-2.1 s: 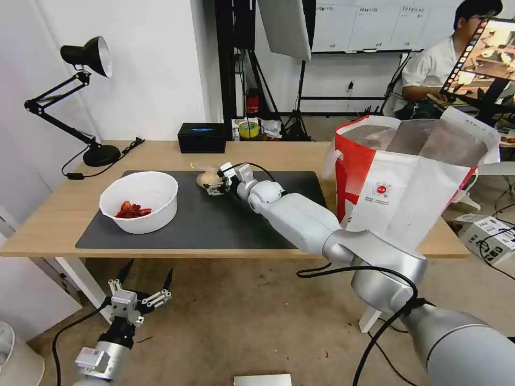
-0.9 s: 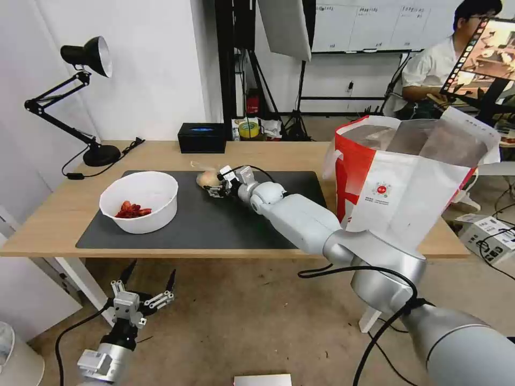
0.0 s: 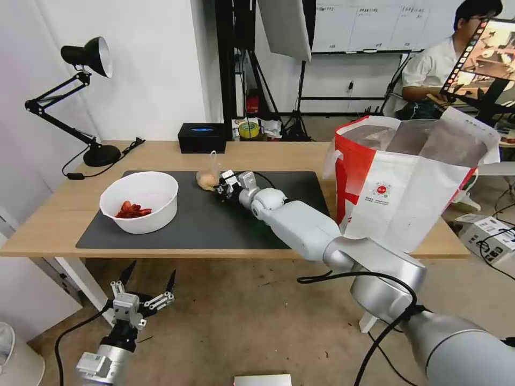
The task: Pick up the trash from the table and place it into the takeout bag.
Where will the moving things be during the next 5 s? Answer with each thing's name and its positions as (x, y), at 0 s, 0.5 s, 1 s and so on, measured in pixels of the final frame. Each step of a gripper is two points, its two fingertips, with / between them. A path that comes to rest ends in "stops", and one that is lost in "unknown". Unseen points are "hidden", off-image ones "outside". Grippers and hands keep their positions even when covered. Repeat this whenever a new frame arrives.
clear plastic bag with tan food: (208, 177) (209, 162) (261, 139) (312, 116) (361, 105) (408, 101) (382, 138) hidden hidden hidden hidden
robot's left gripper: (136, 262)/(175, 271) (136, 262)/(175, 271) (141, 262)/(180, 270) (147, 266)/(185, 275) (153, 265)/(191, 275) (157, 262)/(195, 273) (159, 262)/(196, 273) (159, 259)/(196, 270) (155, 260)/(193, 270) (148, 257)/(187, 266) (148, 257)/(186, 266)
robot's right gripper: (215, 187)/(215, 187) (214, 167)/(214, 167) (239, 153)/(239, 153) (301, 132)/(301, 132) (384, 109)/(384, 109) (407, 116)/(407, 116) (411, 117)/(393, 117) (416, 120)/(373, 121) (364, 128)/(324, 136) (343, 184)/(308, 198) (363, 238)/(326, 246)

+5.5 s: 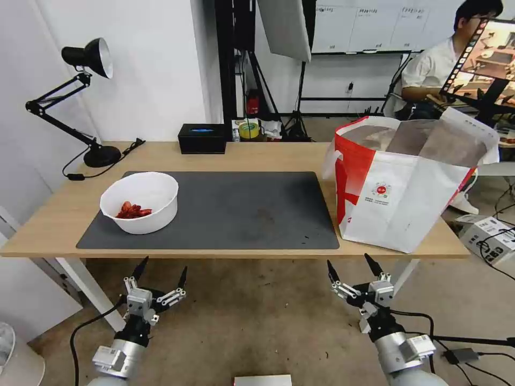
white bowl with red food scraps: (139, 202) (139, 202) (139, 202) (139, 202) (139, 202) (139, 202) (143, 201) (142, 199) (148, 202) (173, 186) (227, 143)
robot's left gripper: (148, 259)/(186, 267) (142, 255)/(181, 263) (85, 197)/(129, 197) (66, 187)/(107, 182) (75, 202)/(109, 194) (90, 203)/(122, 195) (98, 208)/(128, 198) (103, 208)/(126, 200) (118, 205)/(123, 203) (129, 193)/(129, 193) (179, 132)/(179, 132)

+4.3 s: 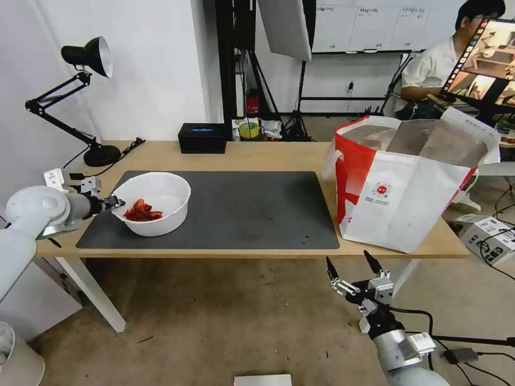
white bowl with red food scraps: (151, 203) (205, 160) (261, 118) (323, 86) (378, 80) (396, 89) (393, 101) (397, 100) (410, 116) (399, 131) (381, 145)
robot's left gripper: (124, 202)/(124, 202) (152, 159)/(152, 159) (228, 107)/(229, 107) (286, 80)/(286, 80) (329, 78)/(329, 78) (347, 86)/(347, 86) (348, 97)/(348, 97) (349, 84)/(349, 84) (371, 95)/(371, 95) (359, 120)/(359, 120) (348, 136)/(348, 136)

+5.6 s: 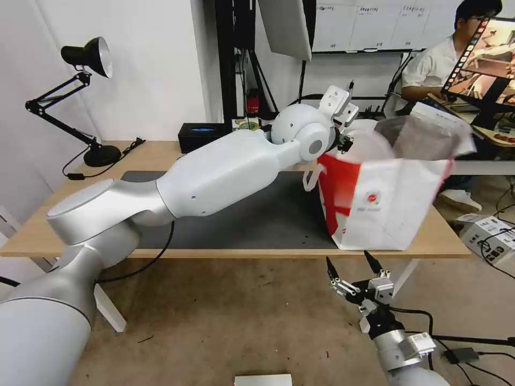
robot's left gripper: (342, 136)/(352, 141) (333, 118)/(362, 130) (279, 110)/(315, 117) (224, 134)/(256, 140) (170, 163)/(202, 170) (124, 175)/(160, 178) (95, 220)/(134, 218) (99, 239)/(138, 241) (106, 251)/(143, 253) stops

